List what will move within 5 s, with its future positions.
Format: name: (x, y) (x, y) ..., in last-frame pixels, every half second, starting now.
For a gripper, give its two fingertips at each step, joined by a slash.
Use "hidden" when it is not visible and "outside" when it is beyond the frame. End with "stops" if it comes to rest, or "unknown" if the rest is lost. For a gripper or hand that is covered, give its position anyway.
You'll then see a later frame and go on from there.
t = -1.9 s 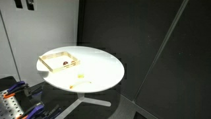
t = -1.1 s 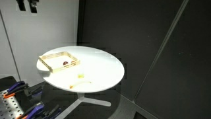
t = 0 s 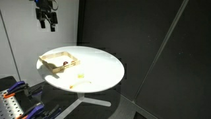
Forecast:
gripper: (53, 32)/(44, 29) (58, 41)/(50, 37) (61, 49)/(54, 45) (63, 55)/(56, 51) (65, 57)/(58, 54) (65, 57)/(59, 54) (65, 58)/(59, 54) (66, 57)/(60, 54) (67, 57)/(61, 54) stops

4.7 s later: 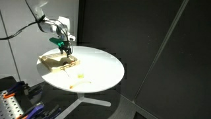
gripper: (68, 58)/(62, 54) (66, 58)/(61, 55) (66, 58)/(60, 55) (67, 56)/(59, 54) (67, 57)/(58, 55) (67, 57)/(57, 56) (68, 56)/(59, 56) (70, 56)/(60, 56) stops

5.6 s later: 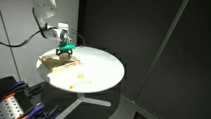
dark red plum: (66, 64) (66, 64) (66, 64) (66, 64) (66, 64) (66, 64) (66, 64) (66, 64) (66, 63) (65, 62) (66, 59)
gripper: (69, 58)/(60, 59) (69, 59)/(60, 60) (69, 59)/(60, 60) (70, 60)/(61, 61) (70, 61)/(61, 62) (70, 62)/(61, 63) (69, 62)/(61, 63) (68, 63)/(63, 63) (68, 62)/(63, 63) (68, 61)/(63, 61) (69, 58)/(63, 58)

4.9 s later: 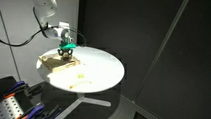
dark red plum: (66, 59) (67, 56) (67, 54) (63, 53) (60, 52) (58, 52) (58, 53) (58, 53) (63, 53) (69, 55) (72, 58)
gripper: (69, 58)/(63, 59) (70, 55)/(65, 56) (70, 54)/(65, 54) (66, 53)/(61, 52) (63, 52)/(58, 51) (62, 52)/(57, 51) (61, 53)/(57, 51) (61, 53)/(57, 52) (66, 54)/(62, 52) (73, 54)/(70, 52) (76, 58)/(72, 56)

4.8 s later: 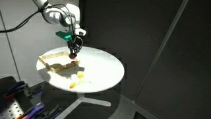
dark red plum: (72, 56) (73, 61) (73, 65) (73, 67) (72, 67) (71, 68) (72, 70) (72, 71) (78, 71) (87, 68) (88, 64)
gripper: (75, 56)/(72, 54) (76, 62)/(72, 59) (76, 66)/(72, 63) (76, 68)/(73, 65) (75, 68)/(71, 66) (74, 69)/(71, 66) (74, 70)/(71, 68) (74, 71)/(71, 68) (76, 71)/(70, 67) (76, 70)/(71, 66) (78, 67)/(72, 63)

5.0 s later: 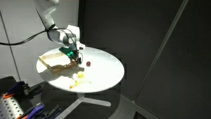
dark red plum: (88, 64) (86, 61) (84, 58) (82, 55) (82, 53) (81, 51) (80, 50) hidden hidden hidden hidden
gripper: (78, 67)/(72, 63) (80, 65)/(75, 61) (82, 66)/(77, 62) (79, 66)/(75, 62) (77, 65)/(74, 61) (76, 65)/(73, 61) (77, 66)/(74, 61) (77, 67)/(75, 62) (78, 69)/(77, 64) (78, 72)/(76, 67) (80, 74)/(77, 69)

